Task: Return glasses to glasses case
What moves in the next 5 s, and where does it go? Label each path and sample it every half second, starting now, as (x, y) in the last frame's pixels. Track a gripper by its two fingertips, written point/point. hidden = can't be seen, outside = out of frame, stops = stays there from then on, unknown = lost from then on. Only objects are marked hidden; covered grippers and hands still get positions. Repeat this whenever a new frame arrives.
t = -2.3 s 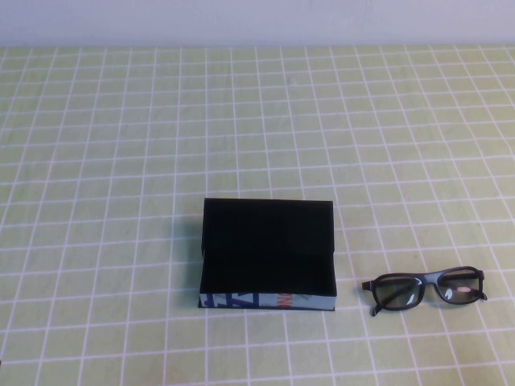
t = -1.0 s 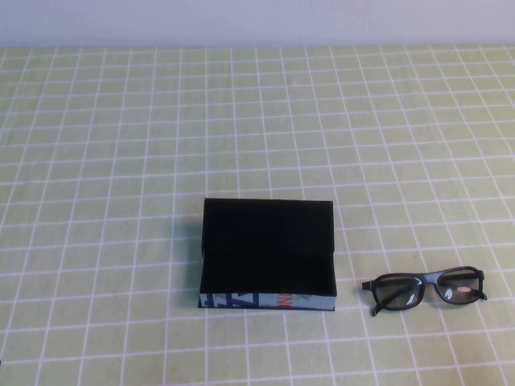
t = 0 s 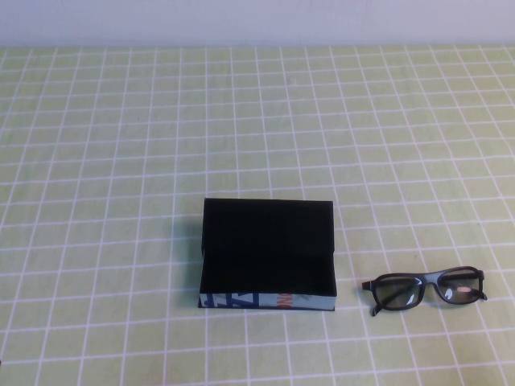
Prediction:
robot's left gripper: outside outside outside outside outside outside outside outside outside outside (55, 289)/(55, 289)
robot's right gripper: outside outside outside outside outside outside outside outside outside (496, 178)/(496, 178) (423, 247)/(426, 233)

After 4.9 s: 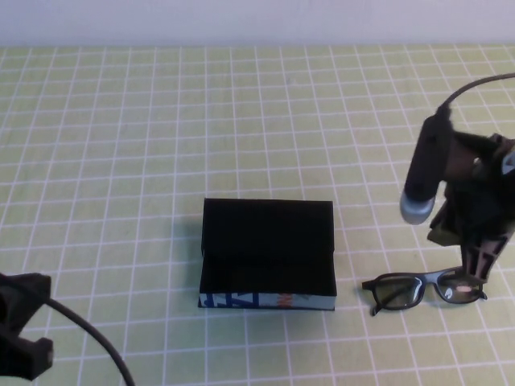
black-framed glasses: (425, 289) (425, 289) (426, 289) (426, 288) (426, 288) (406, 271) (371, 242) (323, 230) (273, 253) (269, 265) (268, 271)
robot's left gripper: (42, 286)/(42, 286) (62, 291)/(62, 291) (64, 293)/(64, 293) (65, 298)/(65, 298) (65, 298)/(65, 298) (66, 304)/(66, 304) (66, 307)/(66, 307) (61, 282)/(61, 282) (62, 281)/(62, 281) (62, 283)/(62, 283) (100, 319)/(100, 319)
robot's right gripper: (438, 238)/(439, 233) (423, 283)/(423, 256) (422, 278)/(422, 274) (427, 265)/(427, 265) (430, 288)/(430, 264) (423, 295)/(425, 274) (425, 271)/(425, 264) (314, 243)/(314, 236) (268, 260)/(269, 253) (269, 271)/(269, 258) (268, 228)/(268, 224)

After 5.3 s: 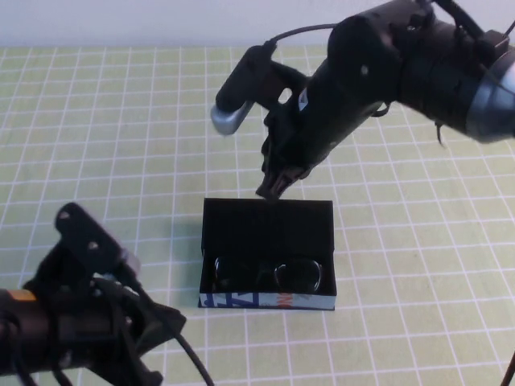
black glasses case with printed side: (268, 254) (268, 254) (268, 254) (268, 254) (268, 254) (268, 254) (269, 255) (268, 266) (266, 276) stops
robot's left gripper: (174, 323)/(174, 323) (236, 321)/(236, 321) (241, 317)/(241, 317) (241, 311)/(241, 311) (238, 311)/(238, 311) (237, 310)/(237, 310) (236, 308)/(236, 308) (235, 307)/(235, 307) (246, 342)/(246, 342) (174, 309)/(174, 309) (59, 189)/(59, 189)
robot's right gripper: (272, 170)/(272, 170) (314, 156)/(314, 156) (309, 183)/(310, 183) (289, 192)/(289, 192) (287, 167)/(287, 167) (289, 202)/(289, 202) (268, 203)/(268, 203) (261, 218)/(261, 218) (278, 261)/(278, 261) (296, 245)/(296, 245) (412, 87)/(412, 87)

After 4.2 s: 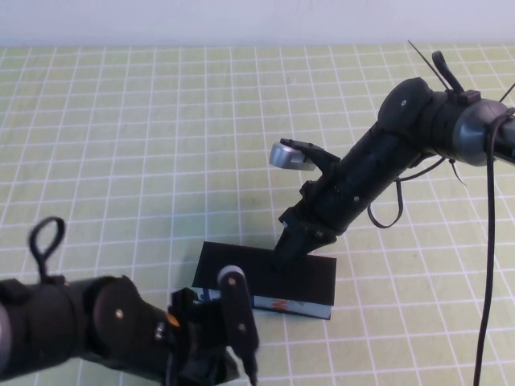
robot's left gripper: (234, 372)/(234, 372) (131, 246)/(131, 246) (15, 179)/(15, 179) outside outside outside outside outside outside stops
robot's right gripper: (278, 262)/(278, 262) (335, 199)/(335, 199) (462, 65)/(462, 65) outside outside outside outside outside outside outside outside

